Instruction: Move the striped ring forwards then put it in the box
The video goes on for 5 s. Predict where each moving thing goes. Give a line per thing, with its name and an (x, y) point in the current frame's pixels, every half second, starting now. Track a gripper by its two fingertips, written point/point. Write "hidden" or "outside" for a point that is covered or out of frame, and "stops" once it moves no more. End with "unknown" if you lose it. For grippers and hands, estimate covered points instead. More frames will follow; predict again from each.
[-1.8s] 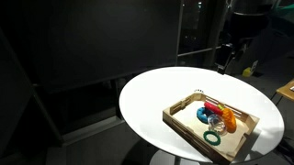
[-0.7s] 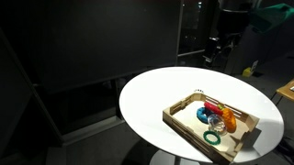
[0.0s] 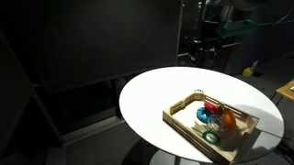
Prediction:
gripper: (210, 61)/(195, 65) (211, 68)/(196, 71) (215, 73)/(201, 76) (219, 76)/(204, 79) (219, 77)/(204, 79) (221, 80)/(205, 82) (218, 85)/(203, 86) (216, 88)/(202, 89) (216, 90)/(201, 90) (216, 90)/(202, 91) (219, 90)/(204, 91)

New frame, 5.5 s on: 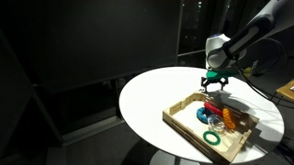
black and white striped ring: (202, 92) (206, 93) (210, 94) (214, 95) (218, 96) (221, 97) stops
gripper: (221, 90)/(206, 91) (224, 90)/(209, 91) (230, 91)/(215, 93) (241, 94)/(224, 96) (244, 94)/(227, 96) (239, 91)/(222, 92) (234, 88)/(220, 90) (231, 87)/(221, 91) (231, 86)/(221, 91) (230, 89)/(220, 94) (228, 91)/(218, 95)

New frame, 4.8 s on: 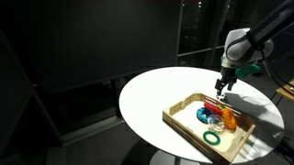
black and white striped ring: (221, 97) (222, 98) (223, 98) (223, 98) (223, 98) (222, 98) (222, 98) (220, 96) (217, 91) (214, 85) (219, 87)
gripper: (229, 91)/(219, 95) (227, 92)/(217, 96) (227, 93)/(217, 97) (227, 94)/(217, 98) (227, 94)/(217, 98) (227, 95)/(217, 98) (225, 96)/(217, 99) (223, 94)/(216, 97) (219, 88)/(212, 91) (217, 83)/(210, 86) (221, 85)/(214, 88)

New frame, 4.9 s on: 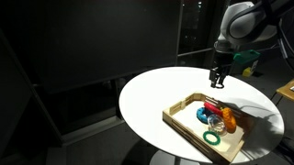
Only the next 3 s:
black and white striped ring: (218, 86) (222, 95) (218, 105) stops
gripper: (220, 84)/(213, 88) (223, 92)/(217, 96) (225, 99)/(218, 105) (226, 98)/(218, 106) (229, 93)/(221, 100) (240, 82)/(231, 88) (253, 67)/(242, 72)

